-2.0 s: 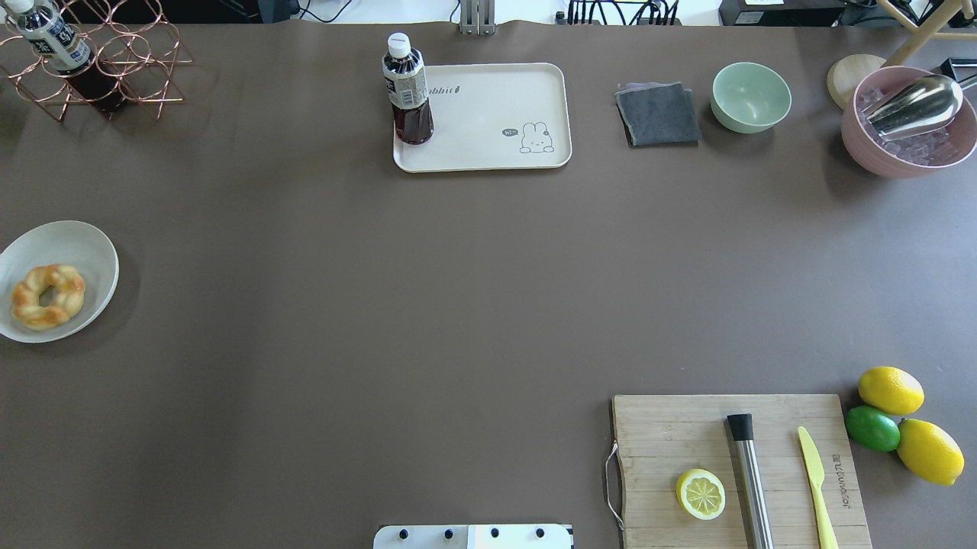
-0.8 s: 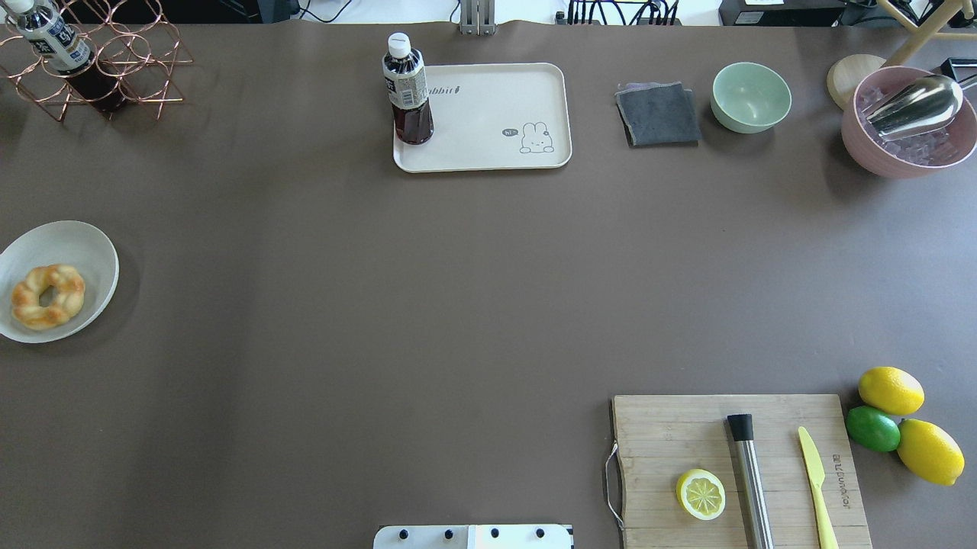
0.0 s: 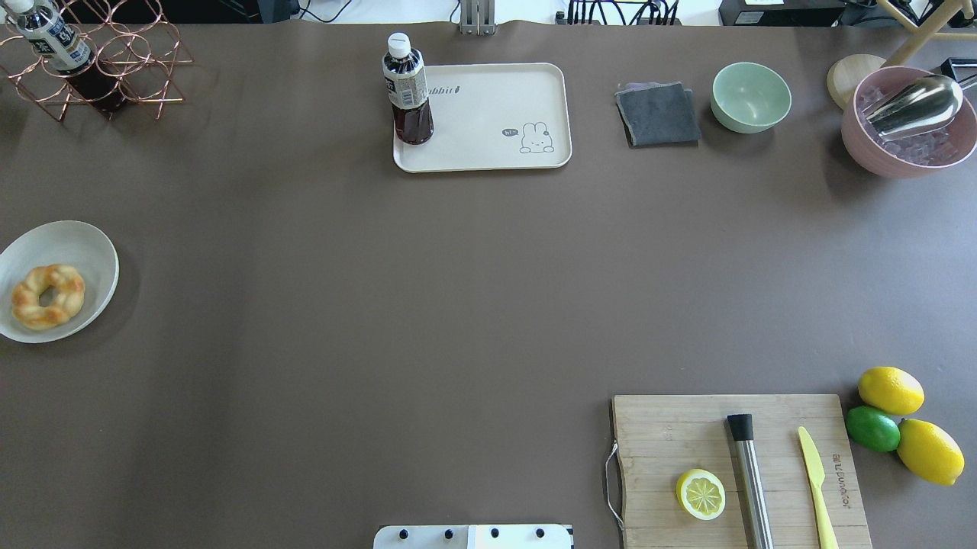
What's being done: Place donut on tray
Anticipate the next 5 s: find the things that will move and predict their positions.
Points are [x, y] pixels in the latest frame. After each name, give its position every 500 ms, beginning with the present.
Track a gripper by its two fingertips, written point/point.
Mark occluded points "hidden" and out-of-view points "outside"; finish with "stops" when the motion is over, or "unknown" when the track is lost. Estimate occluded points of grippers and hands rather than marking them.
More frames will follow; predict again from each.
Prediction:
white round plate: [53, 282] [53, 282] [53, 282] [53, 282] [53, 282] [53, 282] [53, 282] [47, 284] [97, 263] [175, 235] [286, 228]
golden twisted donut: [47, 296] [47, 296] [47, 296] [47, 296] [47, 296] [47, 296] [47, 296] [35, 302] [86, 281] [166, 254] [279, 244]
robot's left gripper: outside outside outside outside outside outside/[8, 280] outside/[13, 286] outside/[12, 282] [35, 272]/[40, 272] [102, 226]/[105, 225] [225, 203]/[227, 202]
robot's right gripper: outside outside outside outside outside outside outside outside outside outside [926, 199]/outside

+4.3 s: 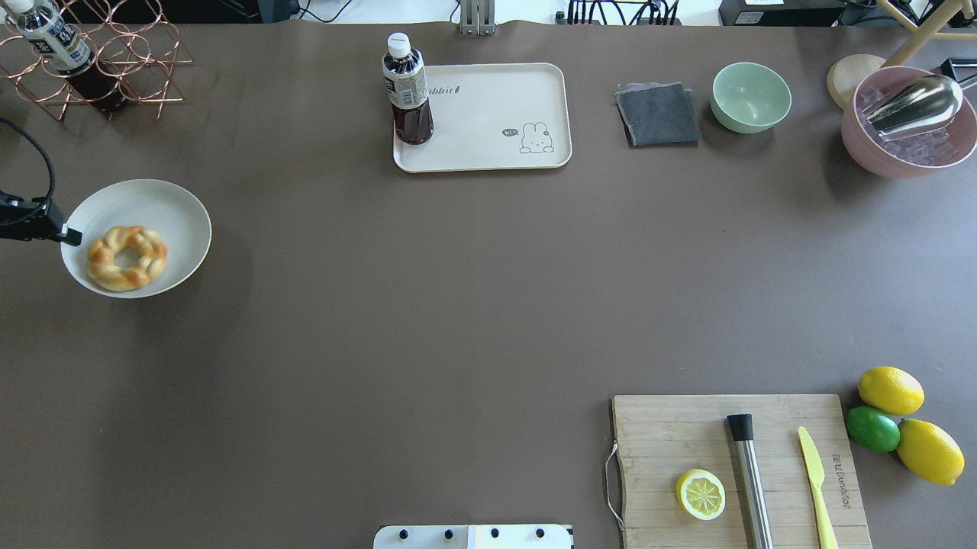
white round plate: [136, 238] [247, 230] [359, 223] [469, 216] [513, 237] [547, 250] [563, 253] [562, 255] [560, 253] [552, 237] [530, 177]
golden twisted donut: [127, 258] [239, 247] [352, 237] [462, 228] [507, 251] [543, 263] [560, 267] [559, 267] [545, 254] [531, 231] [516, 171]
robot's left gripper: [74, 243]/[76, 242] [179, 208]/[181, 206] [305, 212]/[308, 210] [401, 243]/[404, 241] [445, 268]/[448, 266] [486, 287]/[489, 285] [497, 289]/[500, 287] [496, 290]/[499, 288] [494, 291]/[499, 287] [458, 294]/[502, 261] [430, 282]/[482, 242]
robot's right gripper: outside [961, 214]/outside [828, 187]/[883, 192] [702, 195]/[755, 210] [630, 206]/[685, 224] [602, 223]/[658, 241] [603, 235]/[656, 251] [617, 247]/[630, 251] [621, 248]/[625, 249] [617, 244]/[620, 246] [589, 196]/[592, 198]

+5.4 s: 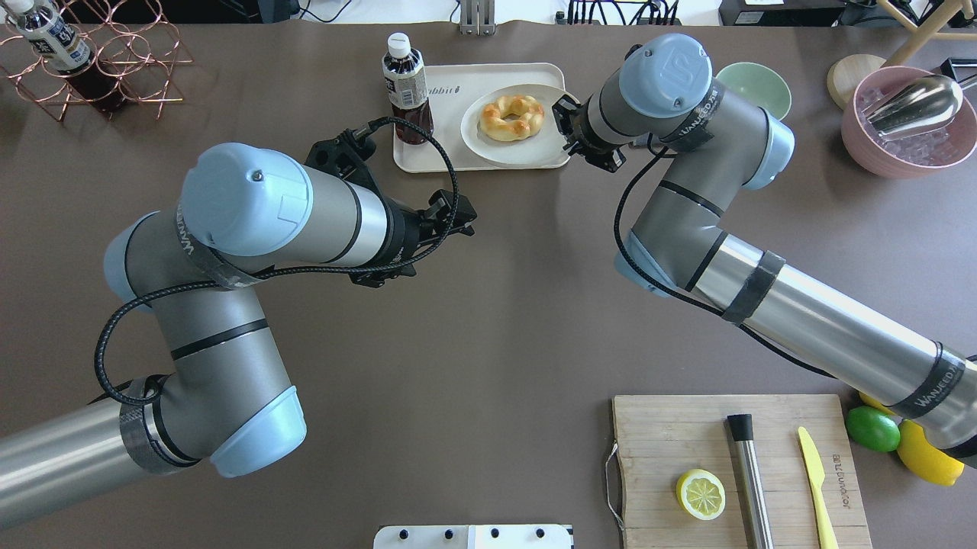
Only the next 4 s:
white round plate: [518, 125] [511, 101] [503, 93] [501, 103] stops
golden twisted donut: [511, 117] [508, 93] [500, 83] [494, 91] stops
robot's left gripper: [414, 267]/[467, 230] [407, 264]/[461, 227] [401, 258]/[455, 223] [371, 238]/[428, 206] [242, 188]/[312, 178] [75, 137]/[151, 151] outside outside outside
robot's right gripper: [565, 147]/[568, 150] [552, 122]/[553, 125] [537, 114]/[540, 119] [524, 78]/[559, 114] [626, 81]/[679, 99] [828, 81]/[886, 87] outside outside outside

